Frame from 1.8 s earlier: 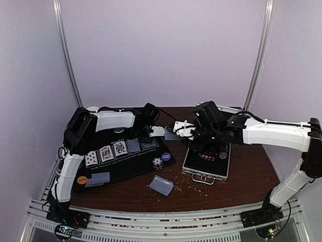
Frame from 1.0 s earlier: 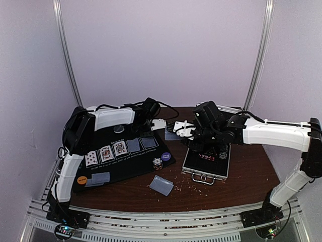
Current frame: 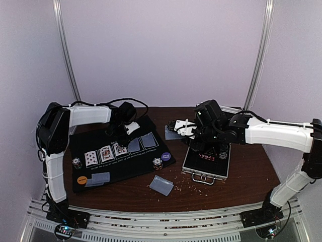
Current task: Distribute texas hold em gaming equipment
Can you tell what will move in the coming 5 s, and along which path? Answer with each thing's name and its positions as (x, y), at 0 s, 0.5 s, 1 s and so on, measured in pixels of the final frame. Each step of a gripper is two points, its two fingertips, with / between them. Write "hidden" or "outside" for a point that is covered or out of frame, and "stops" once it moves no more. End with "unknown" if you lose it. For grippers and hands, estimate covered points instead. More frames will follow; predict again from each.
deck of blue-backed playing cards: (174, 133) (174, 133) (173, 133) (173, 133) (172, 148) (171, 159) (165, 158) (159, 156) (156, 157) (154, 158) (148, 168)
left gripper: (121, 147)/(128, 144) (122, 149)/(129, 145) (124, 151)/(131, 147) (125, 152)/(132, 148) (122, 143)/(131, 136) (127, 148)/(137, 141) (141, 152)/(145, 145) (153, 152)/(152, 146) (154, 154)/(154, 148) (155, 156)/(155, 150) (145, 166)/(149, 161)
right gripper: (168, 125)/(178, 135) (168, 125)/(178, 135) (168, 125)/(178, 135) (168, 126)/(178, 136) (166, 141)/(176, 151) (165, 151)/(175, 162) (160, 150)/(170, 161) (153, 147)/(164, 159) (149, 148)/(161, 161) (144, 150)/(159, 162) (148, 150)/(164, 170)

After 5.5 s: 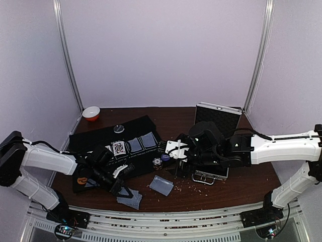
deck of blue-backed playing cards: (130, 198) (131, 197) (134, 198) (137, 198) (137, 198) (137, 198) (134, 198) (132, 197) (132, 196) (131, 194) (131, 194)
left gripper: (128, 198)/(133, 196) (130, 197)/(135, 195) (131, 193)/(136, 191) (126, 189)/(132, 186) (120, 188)/(127, 185) (116, 190)/(123, 187) stops
right gripper: (158, 146)/(169, 170) (158, 147)/(168, 171) (157, 148)/(167, 172) (155, 150)/(165, 173) (146, 179)/(160, 200) (136, 193)/(156, 207) (129, 187)/(146, 203) (124, 182)/(140, 201) (120, 178)/(134, 197) (116, 173)/(130, 193) (129, 174)/(144, 194)

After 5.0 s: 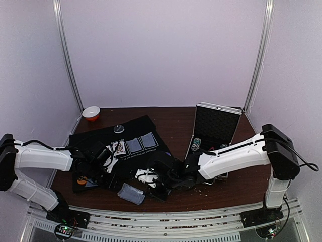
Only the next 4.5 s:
left gripper: (115, 191)/(122, 187) (116, 191)/(123, 187) (116, 190)/(123, 186) (113, 185)/(120, 181) (101, 154)/(107, 148) (81, 118)/(80, 104) (79, 145)/(77, 132) (82, 147)/(81, 135) (86, 146)/(84, 134) (87, 144)/(86, 132)
right gripper: (131, 174)/(145, 194) (128, 178)/(143, 196) (126, 180)/(141, 198) (131, 174)/(145, 193) (160, 132)/(169, 154) (241, 86)/(241, 100) (252, 124)/(249, 137) (245, 132)/(243, 145) (240, 135)/(240, 148) (240, 133)/(239, 147)

